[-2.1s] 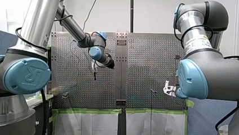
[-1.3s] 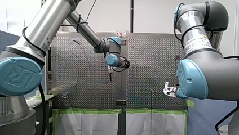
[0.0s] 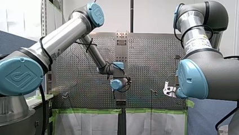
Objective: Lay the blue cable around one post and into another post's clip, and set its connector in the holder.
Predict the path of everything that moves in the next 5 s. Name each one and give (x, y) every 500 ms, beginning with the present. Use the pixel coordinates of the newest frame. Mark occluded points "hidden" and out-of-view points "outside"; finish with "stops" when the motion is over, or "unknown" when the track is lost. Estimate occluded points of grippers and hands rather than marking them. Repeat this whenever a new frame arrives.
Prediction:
robot's left gripper: (130, 80) (128, 91) (127, 101) (126, 112) (129, 108) (131, 105) (132, 101) (131, 100) (131, 98) stops

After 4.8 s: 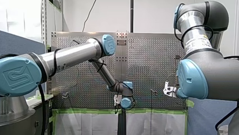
blue cable: (124, 94) (124, 94) (124, 94) (125, 94) (126, 93) (127, 92) (129, 92) stops
robot's left gripper: (131, 98) (131, 98) (131, 98) (131, 97) (133, 98) (138, 93) (141, 93) (144, 93) (142, 91) (141, 95) (141, 95)
robot's right gripper: (175, 93) (175, 93) (175, 93) (175, 93) (177, 91) (179, 89) (181, 89) (182, 87) (182, 86) (181, 85) (179, 87)

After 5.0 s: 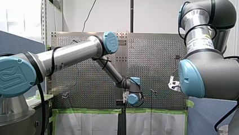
robot's left gripper: (141, 95) (140, 94) (139, 95) (138, 96) (139, 98) (139, 96) (139, 100) (140, 94) (140, 92) (140, 94) (139, 94)
robot's right gripper: (179, 87) (181, 86) (181, 87) (181, 87) (182, 88) (182, 90) (182, 92) (183, 92) (185, 90) stops

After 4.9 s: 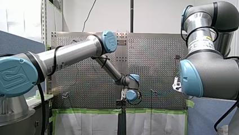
robot's left gripper: (139, 95) (139, 94) (139, 95) (138, 95) (138, 95) (138, 95) (138, 94) (138, 94) (140, 94) (143, 94) (147, 94)

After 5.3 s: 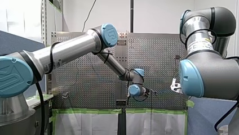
robot's left gripper: (148, 93) (148, 92) (147, 92) (146, 92) (146, 88) (147, 79) (140, 71) (133, 63) (130, 56) (125, 59) (121, 68)

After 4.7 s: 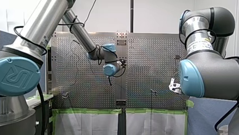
blue cable: (131, 92) (131, 92) (131, 92) (131, 92) (131, 92) (131, 91) (131, 89) (131, 84) (131, 78) (132, 81) (133, 83)
robot's left gripper: (124, 63) (118, 70) (113, 76) (110, 81) (106, 85) (102, 89) (103, 87) (103, 88) stops
robot's right gripper: (177, 90) (177, 90) (176, 90) (176, 89) (175, 88) (172, 80) (168, 72) (167, 63) (168, 53) (175, 53) (181, 55)

